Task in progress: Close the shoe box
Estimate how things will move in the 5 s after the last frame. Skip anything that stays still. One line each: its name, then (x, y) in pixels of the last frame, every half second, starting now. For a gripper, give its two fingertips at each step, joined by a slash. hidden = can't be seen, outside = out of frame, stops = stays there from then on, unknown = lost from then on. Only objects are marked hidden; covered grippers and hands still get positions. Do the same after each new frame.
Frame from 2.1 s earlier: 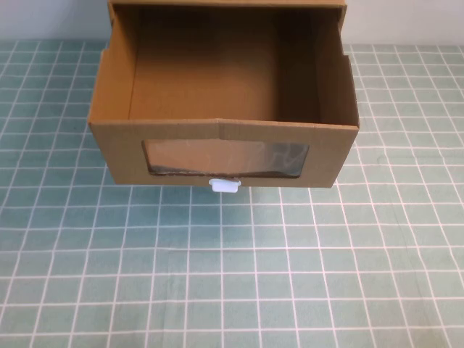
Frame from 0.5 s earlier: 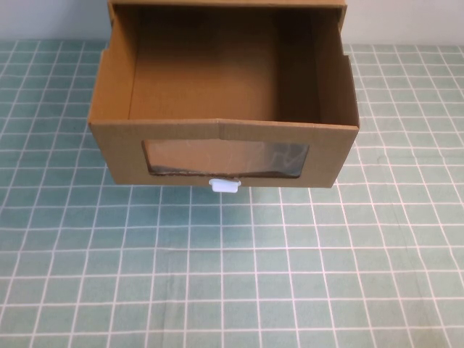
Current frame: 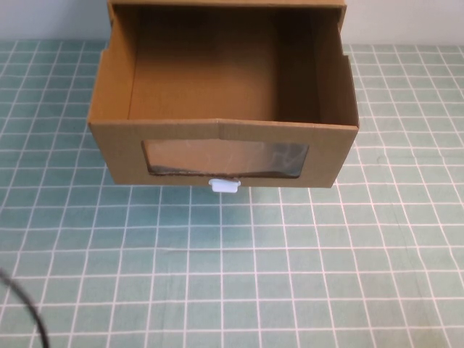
brown cardboard shoe box drawer: (224, 99) (224, 99) (224, 99) (225, 100) (225, 100) (225, 100) (225, 100) (226, 81) (227, 62) (227, 53) (226, 47)
right gripper: outside outside outside outside outside outside (241, 156)/(239, 140) (239, 100)/(238, 84) (238, 44)/(238, 29) (273, 54)/(272, 39) (360, 115)/(358, 101)

